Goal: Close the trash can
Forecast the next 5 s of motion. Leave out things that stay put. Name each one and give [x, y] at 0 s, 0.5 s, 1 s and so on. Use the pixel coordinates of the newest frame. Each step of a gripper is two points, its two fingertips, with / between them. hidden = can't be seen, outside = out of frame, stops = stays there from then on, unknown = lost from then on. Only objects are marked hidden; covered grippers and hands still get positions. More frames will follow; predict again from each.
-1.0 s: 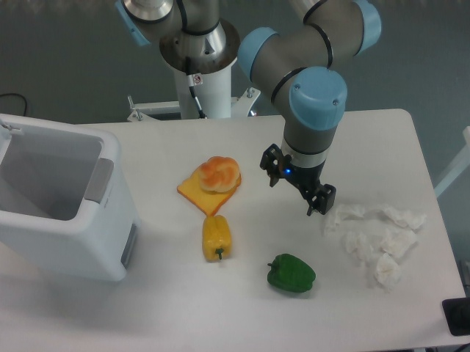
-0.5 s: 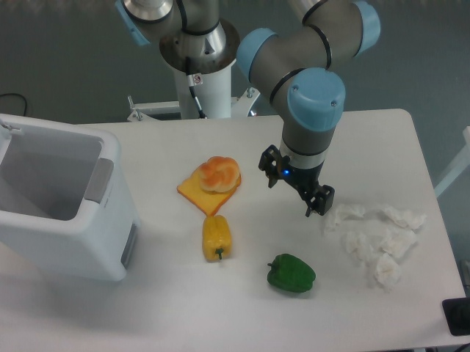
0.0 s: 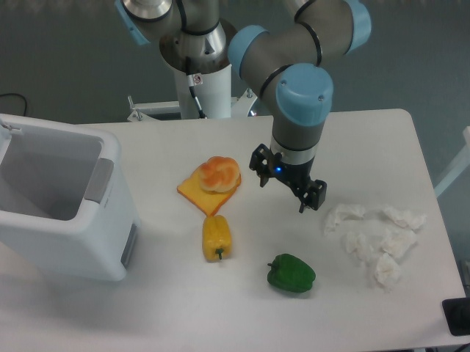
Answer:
gripper: [303, 207]/[267, 183] [287, 198]/[247, 179] [229, 181]/[182, 166] [177, 138]/[125, 124] [90, 126]/[42, 103] [43, 108]/outside [23, 105]/outside [5, 108]/outside outside outside [18, 119]/outside

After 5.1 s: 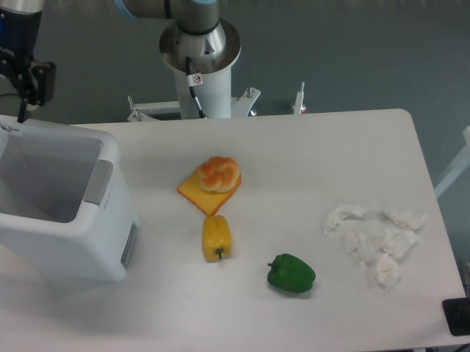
white trash can lid: hidden [1, 112] [7, 128] [22, 149] [34, 163] [39, 167] stops
gripper: [21, 119]/outside [42, 124]/outside [71, 125]/[11, 104] [97, 147]/[37, 131] [111, 175]/[53, 162] [131, 186]/[74, 175] [134, 190]/[78, 180] [136, 192]/[81, 183] [136, 193]/[81, 184] [162, 191]/[104, 182] [289, 198]/[235, 189]

